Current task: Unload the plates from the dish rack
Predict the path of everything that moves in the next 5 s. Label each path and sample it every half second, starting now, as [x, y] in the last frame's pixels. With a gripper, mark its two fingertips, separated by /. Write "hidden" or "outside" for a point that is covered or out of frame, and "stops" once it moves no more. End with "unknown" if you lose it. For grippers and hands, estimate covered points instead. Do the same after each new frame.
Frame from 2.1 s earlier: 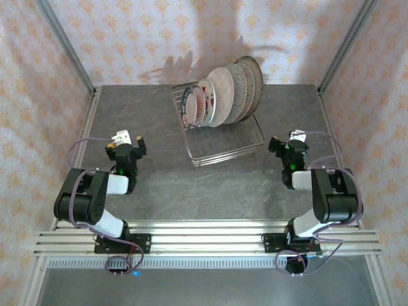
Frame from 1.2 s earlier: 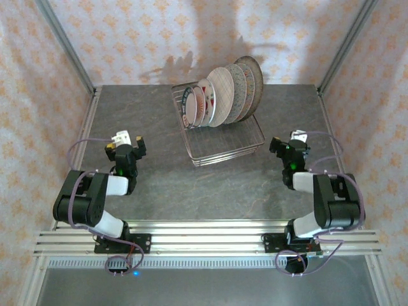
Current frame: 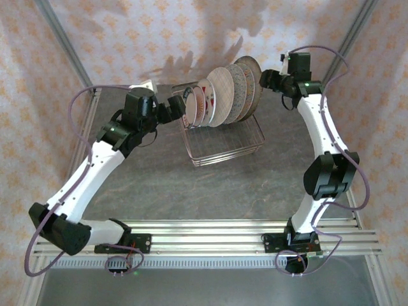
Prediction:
brown speckled plate: [246, 89] [246, 89] [246, 89] [246, 89] [245, 89] [245, 89] [245, 89] [252, 86] [266, 80] [279, 73] [281, 74]
robot's left gripper: [156, 109]/[179, 101] [156, 115]/[178, 109] [156, 116]/[178, 111] [156, 116]/[178, 111] [157, 118]/[179, 113] [157, 118]/[179, 112] [157, 118]/[178, 111] [157, 118]/[178, 111] [159, 117]/[179, 110] [168, 114]/[187, 106] [197, 117]/[212, 105]
robot's right gripper: [264, 79]/[277, 82] [258, 88]/[267, 90] [257, 87]/[264, 87] [257, 85]/[261, 86] [259, 84]/[260, 84] [258, 83]/[259, 83] [258, 83]/[260, 83] [263, 79]/[264, 79] [273, 72]/[274, 72] [293, 67]/[295, 67] [313, 73]/[314, 73]

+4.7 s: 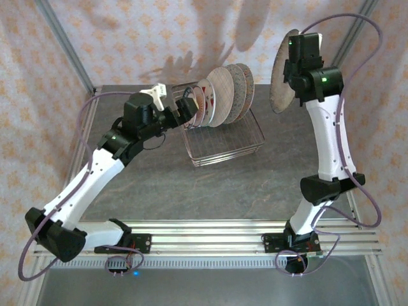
brown speckled plate: [285, 71] [279, 77] [273, 83] [266, 89] [252, 89] [241, 86] [227, 86] [197, 83] [160, 87] [140, 103] [132, 112]
robot's left gripper: [178, 113]/[195, 104] [212, 121]/[225, 108] [237, 122]/[243, 109] [239, 117]/[242, 107] [226, 109]/[227, 107] [215, 103]/[215, 101] [202, 102]/[202, 100] [178, 103]/[178, 101] [141, 109]/[140, 107] [122, 126]/[122, 125] [120, 130]/[120, 129]
robot's right gripper: [303, 67]/[305, 68] [320, 79]/[322, 80] [310, 91]/[311, 92] [292, 92]/[293, 93] [280, 94]/[281, 95] [270, 88]/[272, 91] [261, 73]/[268, 86] [246, 73]/[256, 83] [219, 92]/[230, 93] [194, 108]/[213, 96] [190, 111]/[209, 95]

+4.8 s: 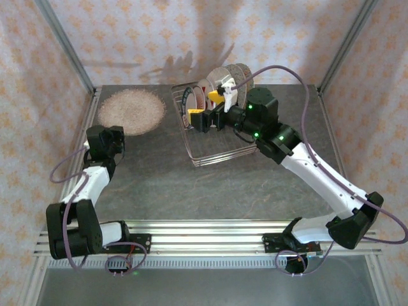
robot's left gripper: [120, 129]/[120, 127] [120, 131]/[120, 130] [123, 124]/[123, 122] [123, 123]/[123, 122] [123, 121]/[123, 120] [124, 123]/[123, 115] [123, 126]/[123, 113] [122, 130]/[124, 115] [117, 120]/[120, 101] [166, 112]/[179, 100] [179, 119]/[196, 115]
robot's right gripper: [189, 111]/[208, 96] [190, 107]/[211, 92] [187, 101]/[208, 88] [186, 100]/[208, 89] [186, 98]/[208, 87] [186, 99]/[208, 88] [187, 99]/[209, 89] [194, 95]/[218, 86] [248, 49]/[274, 55] [259, 68]/[271, 73] [251, 78]/[259, 80]

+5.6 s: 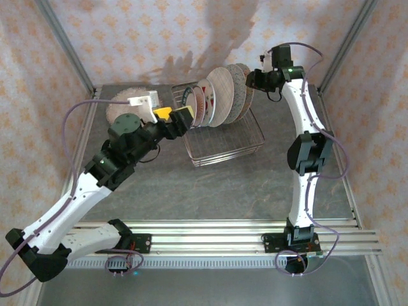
multicolored floral plate: [238, 93] [238, 93] [238, 93] [240, 93] [240, 92] [244, 84] [256, 73] [266, 81] [276, 93] [286, 105] [284, 111]
robot's left gripper: [170, 108]/[189, 107] [163, 100]/[183, 99] [164, 101]/[183, 99] [165, 102]/[184, 101] [165, 102]/[185, 101] [167, 103]/[186, 101] [173, 105]/[191, 103] [193, 107]/[208, 101] [222, 126]/[233, 113] [246, 136]/[252, 122] [252, 130]/[255, 120]
robot's right gripper: [247, 83]/[253, 85] [247, 85]/[252, 86] [247, 85]/[251, 86] [252, 88]/[252, 88] [251, 87]/[251, 87] [256, 79]/[257, 79] [269, 70]/[269, 70] [293, 73]/[294, 73] [310, 91]/[310, 91] [305, 112]/[305, 113] [301, 122]/[302, 123]

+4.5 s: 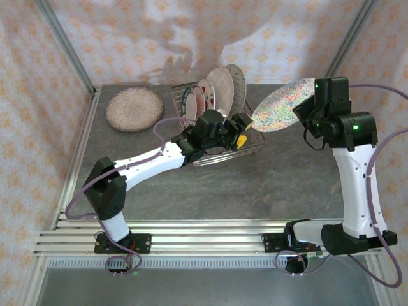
multicolored floral plate: [286, 105] [284, 111] [282, 114] [281, 115] [281, 116] [273, 109] [252, 95] [209, 91] [168, 94] [136, 100] [130, 103]
robot's left gripper: [246, 136]/[252, 122] [252, 130]/[255, 120] [254, 129]/[255, 124] [255, 124]/[255, 123] [256, 123]/[256, 122] [249, 115]/[249, 115] [226, 102]/[226, 101] [186, 99]/[186, 99] [146, 109]/[146, 108] [125, 115]/[125, 115] [120, 116]/[120, 115]
robot's right gripper: [305, 112]/[305, 112] [301, 122]/[302, 123] [298, 124]/[298, 125] [298, 125]/[298, 126] [298, 119]/[304, 134] [311, 113]/[323, 131] [300, 104]/[316, 112] [257, 101]/[277, 97] [219, 104]/[240, 94] [209, 98]/[230, 86] [203, 97]/[223, 86]

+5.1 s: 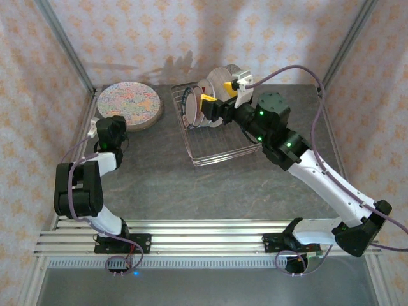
multicolored floral plate: [129, 103] [129, 106] [131, 108] [133, 108] stops
robot's left gripper: [120, 117]/[120, 117] [119, 124]/[119, 123] [122, 119]/[122, 118] [123, 119]/[123, 118] [125, 120]/[125, 120] [126, 122]/[125, 114] [125, 123]/[125, 112] [125, 127]/[127, 114] [124, 130]/[127, 115] [120, 127]/[124, 110] [156, 100]/[168, 85]
robot's right gripper: [203, 96]/[223, 86] [201, 96]/[222, 87] [202, 96]/[222, 87] [202, 97]/[223, 88] [202, 97]/[223, 88] [203, 96]/[224, 88] [203, 96]/[224, 88] [203, 96]/[225, 88] [206, 95]/[228, 88] [247, 65]/[269, 70] [255, 76]/[269, 81]

